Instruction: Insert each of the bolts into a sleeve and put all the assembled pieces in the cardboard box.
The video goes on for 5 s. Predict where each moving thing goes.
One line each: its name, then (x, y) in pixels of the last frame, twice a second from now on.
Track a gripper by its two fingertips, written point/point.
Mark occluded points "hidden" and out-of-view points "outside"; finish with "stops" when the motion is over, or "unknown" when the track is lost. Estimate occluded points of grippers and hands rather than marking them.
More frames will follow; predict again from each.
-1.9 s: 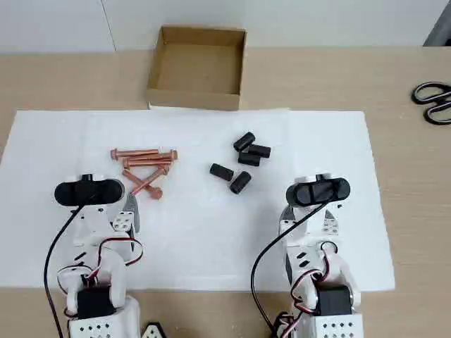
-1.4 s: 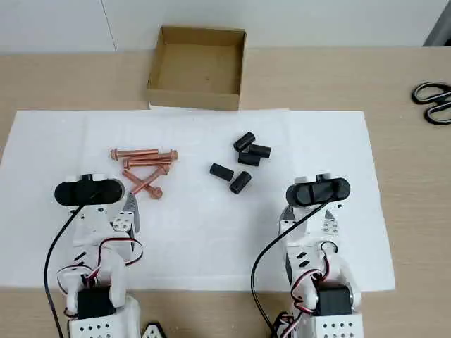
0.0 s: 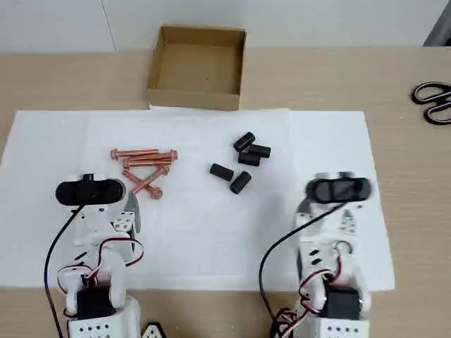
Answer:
left gripper: (123, 189)/(131, 192) (90, 182)/(97, 180) (89, 175)/(97, 174) (92, 174)/(100, 172) stops
right gripper: (317, 189)/(326, 189) (347, 180)/(358, 180) (320, 167)/(334, 167) (284, 155)/(303, 154) (245, 169)/(270, 163) (243, 171)/(266, 171) (242, 172)/(262, 179) (245, 170)/(266, 168) (248, 171)/(268, 162) stops

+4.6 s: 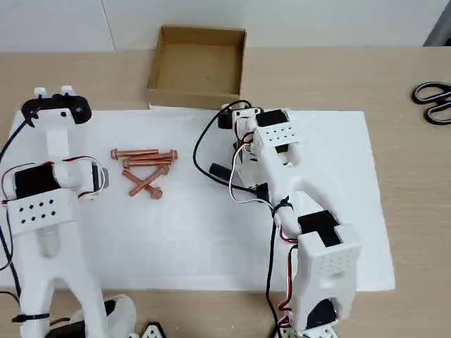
copper bolt: (149, 180) (149, 180) (149, 180) (149, 180) (149, 180) (150, 180) (151, 180) hidden (130, 123) (124, 101) (163, 110)
left gripper: (94, 175)/(103, 173) (94, 175)/(103, 173) (94, 175)/(103, 173) (122, 170)/(134, 174) (143, 167)/(160, 177) (145, 169)/(162, 181) (150, 167)/(160, 174) (149, 139)/(160, 144) (125, 117)/(139, 118) (117, 93)/(135, 89) (156, 103)/(175, 101)
right gripper: (250, 172)/(266, 163) (251, 170)/(265, 162) (251, 168)/(263, 161) (261, 164)/(273, 158) (268, 161)/(280, 155) (268, 161)/(280, 155) (268, 161)/(280, 155) (268, 161)/(280, 155) (269, 166)/(283, 159) (261, 177)/(278, 168) (240, 197)/(255, 189)

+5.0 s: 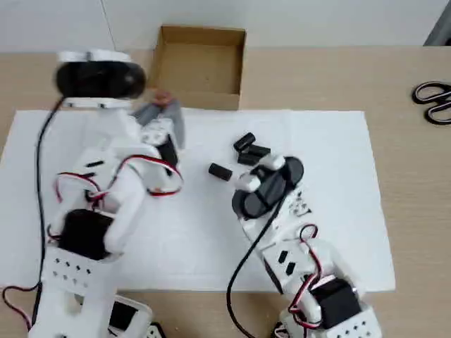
copper bolt: (163, 110) (198, 125) (227, 140) (228, 148) (229, 155) (229, 161) (229, 167) (231, 178) (235, 190) (240, 194) hidden
left gripper: (156, 103)/(175, 101) (191, 118)/(209, 116) (219, 132)/(237, 131) (221, 140)/(239, 139) (223, 148)/(240, 148) (223, 154)/(240, 155) (223, 160)/(240, 161) (223, 172)/(242, 175) (215, 181)/(241, 191) (184, 177)/(225, 192) (115, 165)/(170, 159)
right gripper: (240, 197)/(255, 189) (234, 200)/(250, 191) (230, 203)/(246, 194) (231, 203)/(247, 194) (231, 203)/(247, 194) (230, 202)/(246, 193) (230, 202)/(246, 193) (230, 203)/(246, 194) (232, 202)/(247, 193) (239, 195)/(255, 187) (250, 159)/(266, 152)

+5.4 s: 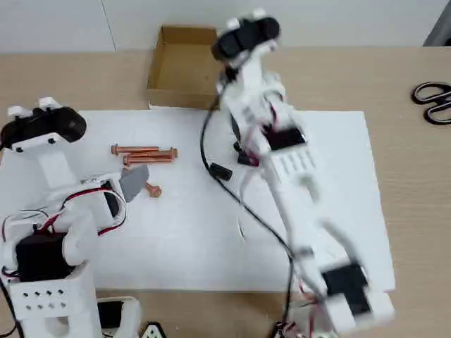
black sleeve: (230, 73) hidden hidden hidden hidden hidden (221, 90) hidden hidden (221, 90) (221, 90)
copper bolt: (224, 63) (203, 49) (201, 48) (201, 48) hidden hidden hidden (228, 80) stops
left gripper: (89, 176)/(148, 165) (92, 192)/(151, 186) stops
right gripper: (223, 75)/(237, 68) (202, 55)/(215, 48) (201, 55)/(216, 48) (201, 55)/(229, 43) (206, 53)/(238, 39) (218, 60)/(249, 44) (213, 81)/(244, 67) (196, 104)/(224, 88) (200, 131)/(226, 114) (205, 158)/(228, 140) (212, 180)/(227, 160)

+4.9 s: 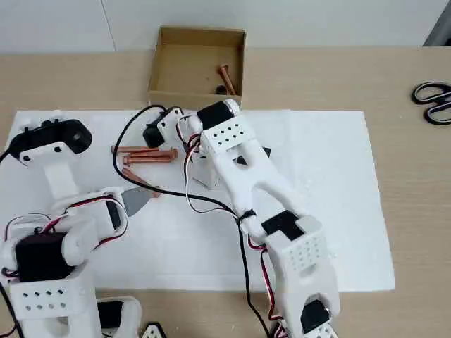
copper bolt: (135, 149) (135, 149) (135, 149) (135, 149) (135, 149) (135, 149) hidden (138, 138) hidden hidden hidden
left gripper: (92, 192)/(151, 186) (92, 192)/(151, 186) (91, 188)/(151, 184) (91, 169)/(145, 177) (104, 150)/(134, 173) (114, 150)/(128, 177) (130, 161)/(138, 190) (139, 169)/(142, 188) (141, 171)/(142, 183) (144, 172)/(146, 183) (146, 173)/(149, 183)
right gripper: (211, 180)/(228, 158) (217, 178)/(225, 164) (224, 169)/(232, 156) (234, 155)/(243, 143) (239, 165)/(249, 152) (242, 169)/(252, 156) stops

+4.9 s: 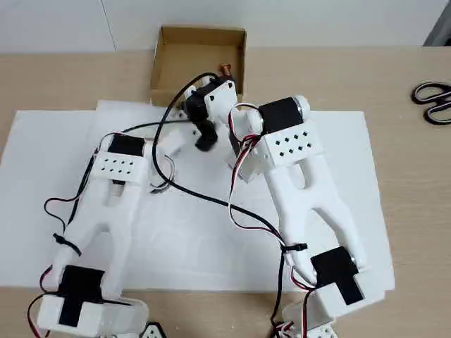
black sleeve: hidden hidden hidden hidden hidden hidden (249, 186) (242, 193) (243, 195) hidden hidden
copper bolt: hidden hidden (140, 179) (135, 179) (123, 160) (142, 127) (202, 124) (233, 134) (238, 143) (240, 147) (241, 160)
left gripper: (147, 173)/(149, 183) (142, 173)/(148, 182) (138, 173)/(148, 181) (132, 172)/(143, 179) (119, 153)/(132, 158) (135, 124)/(150, 123) (196, 120)/(210, 120) (228, 132)/(242, 133) (233, 142)/(246, 143) (235, 147)/(249, 148) (236, 160)/(250, 162)
right gripper: (244, 170)/(254, 156) (244, 170)/(254, 156) (244, 170)/(254, 156) (246, 170)/(257, 157) (253, 179)/(267, 166) (255, 189)/(271, 178) (242, 191)/(258, 182) (234, 199)/(250, 189) (236, 200)/(252, 190) stops

